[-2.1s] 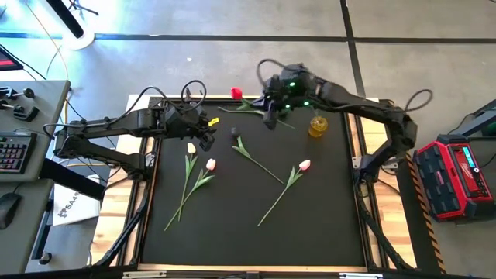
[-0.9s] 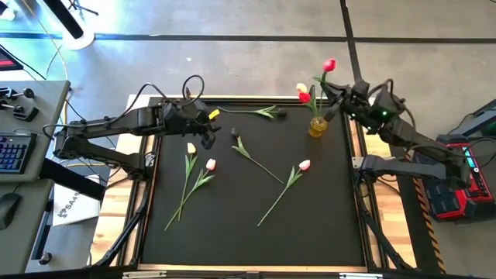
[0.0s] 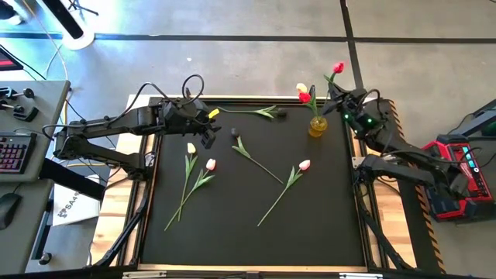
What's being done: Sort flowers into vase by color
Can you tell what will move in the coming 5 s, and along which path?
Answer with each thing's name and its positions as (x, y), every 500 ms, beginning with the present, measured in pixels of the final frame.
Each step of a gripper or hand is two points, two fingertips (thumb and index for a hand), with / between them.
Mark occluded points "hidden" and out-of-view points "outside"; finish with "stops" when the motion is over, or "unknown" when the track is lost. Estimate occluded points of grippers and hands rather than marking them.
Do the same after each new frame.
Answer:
white tulip: (187, 176) (187, 176) (187, 176) (187, 176) (187, 176) (186, 176) (193, 171) (212, 153) (234, 139) (255, 133) (267, 134)
left gripper: (221, 127)/(214, 133) (219, 125)/(213, 131) (214, 135)/(206, 140) (207, 154)/(193, 156) (201, 162)/(185, 161) (195, 161)/(186, 160) (201, 154)/(196, 155) (221, 136)/(217, 138) (244, 122)/(241, 125) (267, 119)/(265, 122) (279, 123)/(278, 126)
right gripper: (330, 83)/(328, 86) (329, 88)/(326, 91) (328, 88)/(321, 95) (330, 89)/(323, 97) (321, 96)/(317, 104) (317, 99)/(313, 107) (317, 99)/(313, 108) (313, 105)/(312, 114) (307, 115)/(310, 124) (302, 122)/(306, 131) (292, 122)/(294, 132)

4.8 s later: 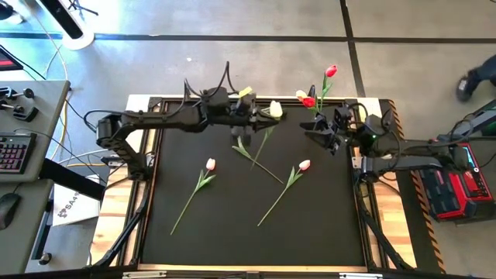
white tulip: (267, 132) (268, 136) (269, 136) (269, 136) (281, 133) (309, 125) (332, 111) (335, 101) (327, 100) (325, 101) (324, 102)
left gripper: (280, 120)/(278, 122) (278, 128)/(277, 130) (278, 128)/(277, 130) (279, 126)/(277, 132) (279, 129)/(277, 137) (279, 131)/(277, 140) (278, 129)/(277, 137) (277, 126)/(277, 134) stops
right gripper: (300, 124)/(304, 133) (280, 118)/(280, 130) (273, 119)/(272, 130) (273, 123)/(273, 129) (284, 120)/(284, 124) (313, 113)/(312, 116) (336, 98)/(335, 101) (339, 88)/(338, 91) (331, 87)/(329, 90) (326, 88)/(325, 91) (326, 90)/(325, 93)

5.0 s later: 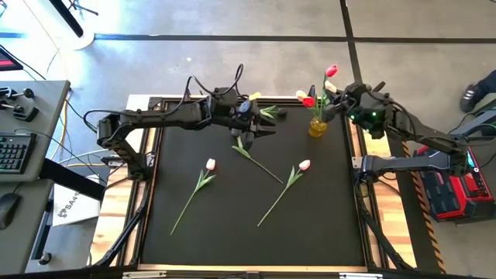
white tulip: (324, 102) (325, 103) (325, 104) (326, 105) (326, 105) (328, 107) (329, 109) (329, 113) (328, 116) stops
left gripper: (276, 125)/(276, 133) (276, 125)/(276, 133) (276, 125)/(276, 133) (276, 125)/(276, 133) (276, 125)/(276, 133) (275, 122)/(275, 130) (274, 119)/(274, 127) (253, 137)/(249, 142) (233, 156)/(224, 158) (216, 170)/(204, 170) (216, 169)/(208, 169)
right gripper: (326, 90)/(325, 93) (328, 92)/(326, 95) (329, 95)/(328, 98) (330, 95)/(329, 98) (331, 95)/(329, 99) (330, 95)/(325, 102) (329, 94)/(322, 105) (329, 87)/(321, 97) (330, 80)/(320, 89) (330, 74)/(319, 82) (331, 74)/(319, 83)

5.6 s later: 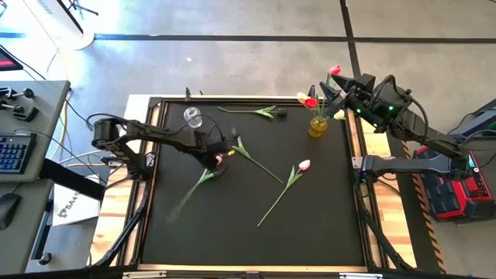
pink tulip: (198, 184) (216, 153) (201, 87) (198, 86) (194, 84) (191, 83) (192, 83) (195, 84) stops
left gripper: (215, 167)/(212, 167) (229, 136)/(226, 137) (208, 73)/(205, 76) (203, 72)/(200, 75) (198, 71)/(195, 74) (190, 71)/(190, 76) (187, 77)/(193, 84) (210, 91)/(214, 99) (243, 102)/(240, 113) (253, 103)/(249, 115) (255, 106)/(252, 117)
right gripper: (331, 74)/(319, 83) (334, 75)/(322, 83) (334, 75)/(322, 81) (334, 75)/(322, 81) (334, 75)/(322, 81) (334, 75)/(322, 80) (333, 74)/(322, 80) (330, 76)/(320, 81) (326, 79)/(317, 85) (325, 82)/(316, 87) (323, 84)/(314, 90)

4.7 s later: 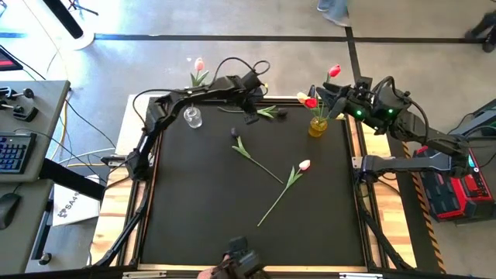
black tulip: (257, 112) (257, 112) (257, 112) (257, 112) (256, 110) (255, 110) (263, 98) (270, 82) (269, 56) (259, 39) (231, 57)
left gripper: (255, 105)/(251, 116) (254, 106)/(252, 117) (252, 107)/(250, 116) (251, 109)/(250, 115) (250, 110)/(249, 114) (249, 110)/(248, 114) (254, 99)/(253, 103) (258, 86)/(257, 90) (258, 66)/(256, 70) (252, 53)/(249, 57) (228, 71)/(225, 74)
human hand: (230, 273)/(227, 257) (228, 270)/(226, 257) (226, 268)/(225, 253) (224, 266)/(223, 250) (223, 265)/(222, 250) (222, 266)/(220, 251) outside outside outside outside outside

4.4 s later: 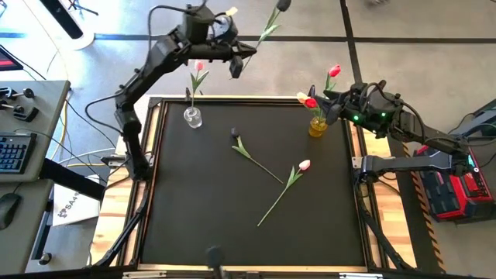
black tulip: (265, 35) (236, 53) (208, 72) (194, 83) (182, 81) (178, 79) (183, 80) stops
left gripper: (257, 50)/(254, 53) (232, 67)/(230, 71) (208, 84)/(206, 88) (195, 92)/(198, 95) (184, 91)/(188, 94) (182, 88)/(185, 91) (187, 90)/(190, 93) (187, 91)/(191, 95) (192, 100)/(197, 106) (205, 119)/(208, 124) (221, 136)/(222, 140)
right gripper: (324, 91)/(315, 97) (325, 89)/(315, 95) (326, 88)/(316, 93) (313, 93)/(305, 99) (311, 95)/(302, 101) stops

